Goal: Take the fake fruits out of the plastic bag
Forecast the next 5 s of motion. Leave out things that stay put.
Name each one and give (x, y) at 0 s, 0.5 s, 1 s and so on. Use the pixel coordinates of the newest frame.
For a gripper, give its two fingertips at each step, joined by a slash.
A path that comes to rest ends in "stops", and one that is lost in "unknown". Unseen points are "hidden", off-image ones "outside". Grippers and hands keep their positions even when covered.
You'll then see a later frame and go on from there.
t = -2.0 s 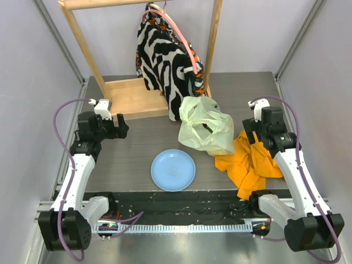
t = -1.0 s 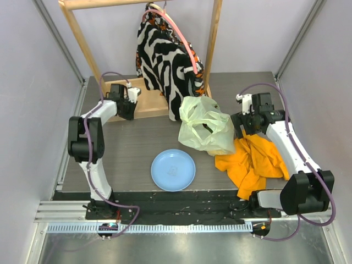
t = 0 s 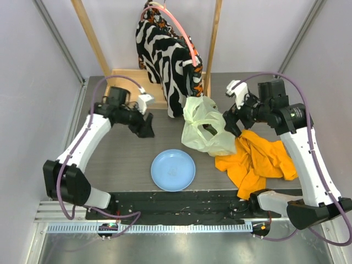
pale green plastic bag: (207, 128) (207, 128) (208, 127) (213, 122) (228, 111) (233, 102) (219, 129) (223, 125) (224, 116) stops
robot's left gripper: (147, 128)/(154, 135) (166, 95)/(173, 106) (186, 105)/(194, 109) (188, 104)/(188, 104) (206, 73)/(206, 73) (204, 71)/(204, 71) (182, 128)/(182, 128) (191, 118)/(191, 118) (188, 92)/(188, 92) (164, 93)/(175, 107) (180, 95)/(180, 117)
robot's right gripper: (225, 128)/(238, 112) (217, 139)/(225, 122) (197, 141)/(207, 132) (197, 118)/(201, 117) (258, 69)/(258, 69) (268, 70)/(268, 70) (254, 132)/(270, 124) (241, 112)/(250, 102) (215, 119)/(220, 114) (216, 131)/(221, 127) (210, 110)/(220, 100)

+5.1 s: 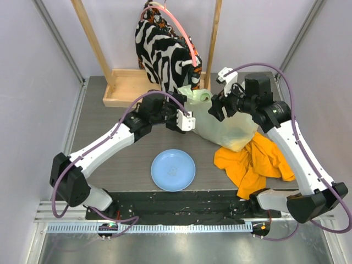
pale green plastic bag: (222, 118) (220, 117) (216, 127) (220, 129) (220, 127) (213, 120) (218, 122) (216, 124) (214, 128) (212, 130) (208, 134)
robot's left gripper: (184, 96)/(183, 118) (184, 74)/(189, 96) (192, 81)/(195, 106) (204, 113)/(194, 135) (210, 114)/(203, 130) (190, 98)/(190, 98) (190, 101)/(190, 101) (187, 101)/(188, 101) (180, 113)/(180, 113) (181, 111)/(181, 111) (183, 108)/(183, 108)
robot's right gripper: (209, 111)/(220, 100) (219, 121)/(220, 119) (218, 142)/(219, 141) (219, 143)/(220, 142) (219, 143)/(220, 142) (216, 149)/(218, 146) (207, 129)/(211, 119) (221, 140)/(222, 138) (222, 131)/(223, 129) (217, 133)/(218, 132) (204, 165)/(205, 161)

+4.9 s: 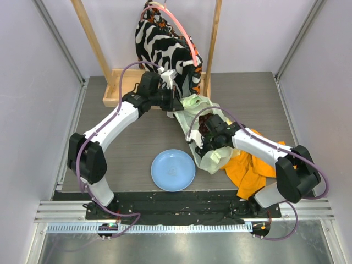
pale green plastic bag: (207, 134) (211, 134) (218, 138) (219, 136) (221, 134) (221, 133) (220, 134) (219, 135) (216, 137) stops
dark green avocado: hidden hidden (213, 136) (216, 132) (218, 127) hidden hidden hidden hidden (220, 141) (219, 137)
robot's left gripper: (183, 108)/(183, 108) (183, 108)/(183, 108) (182, 114)/(182, 114) (183, 113)/(183, 113) (183, 113)/(183, 113) (185, 115)/(185, 115) (186, 115)/(186, 115) (186, 115)/(186, 115) (186, 116)/(186, 116) stops
robot's right gripper: (204, 163)/(204, 161) (219, 155)/(220, 146) (243, 164)/(244, 155) (218, 139)/(220, 134) (244, 145)/(245, 142) (235, 137)/(238, 130) (230, 153)/(233, 148) (227, 135)/(230, 132) (221, 164)/(222, 160) (225, 147)/(231, 137) (227, 146)/(236, 133)

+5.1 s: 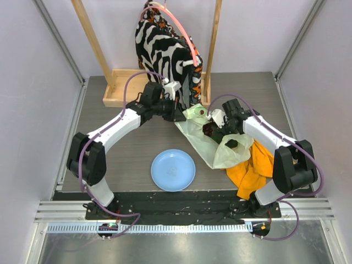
pale green plastic bag: (215, 137) (212, 139) (211, 139) (205, 140) (204, 143) (204, 145) (206, 146) (207, 145) (208, 146) (208, 145) (208, 141)
dark green avocado: (218, 136) (217, 134) (217, 126) (209, 127) (207, 129) (204, 127) (185, 129) (164, 157) (167, 159) (167, 162) (167, 163)
robot's left gripper: (185, 119)/(186, 119) (186, 119)/(186, 119) (187, 116)/(187, 116) (175, 105)/(185, 114) (202, 119)/(204, 136) (204, 130)/(205, 136) (171, 116)/(174, 124) (154, 159)/(155, 166) (158, 152)/(162, 164) (154, 146)/(159, 159) (152, 142)/(159, 154)
robot's right gripper: (228, 146)/(236, 134) (225, 143)/(230, 135) (222, 129)/(229, 120) (213, 131)/(219, 123) (211, 134)/(216, 126) (211, 135)/(216, 127) (217, 151)/(223, 141) (219, 143)/(226, 133) (218, 149)/(222, 137) (217, 155)/(219, 144) (216, 151)/(218, 138)

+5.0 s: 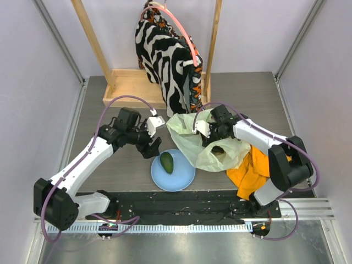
yellow-orange citrus fruit: hidden hidden hidden hidden hidden hidden hidden hidden hidden (214, 129) (186, 140)
robot's left gripper: (152, 142)/(159, 154) (152, 141)/(159, 152) (152, 140)/(159, 152) (154, 136)/(162, 147) (163, 131)/(171, 139) (171, 126)/(179, 135) (170, 125)/(178, 134) (166, 125)/(174, 133) (166, 125)/(174, 133) (166, 121)/(174, 130) (148, 110)/(161, 117)
robot's right gripper: (216, 151)/(218, 138) (217, 139)/(220, 126) (224, 141)/(226, 133) (216, 111)/(217, 109) (215, 140)/(217, 136) (235, 151)/(236, 145) (216, 139)/(217, 135) (226, 148)/(232, 132) (226, 146)/(230, 134) (212, 130)/(219, 116) (182, 142)/(185, 127)

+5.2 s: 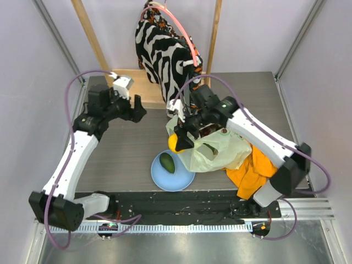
yellow-orange citrus fruit: (177, 143) (180, 165) (180, 167) (178, 171) (174, 179) stops
robot's left gripper: (132, 106)/(147, 111) (118, 111)/(134, 116) (122, 114)/(137, 120) (132, 116)/(145, 122) (148, 120)/(159, 130) (159, 120)/(168, 132) (160, 118)/(169, 130) (159, 118)/(169, 130) (159, 118)/(168, 130) (158, 119)/(168, 131) (158, 121)/(168, 132)
robot's right gripper: (176, 148)/(178, 135) (180, 169)/(180, 159) (179, 174)/(181, 164) (190, 158)/(191, 142) (208, 139)/(213, 128) (222, 164)/(225, 152) (219, 151)/(221, 140) (216, 121)/(218, 107) (212, 124)/(215, 112) (210, 122)/(212, 117) (229, 165)/(228, 160)

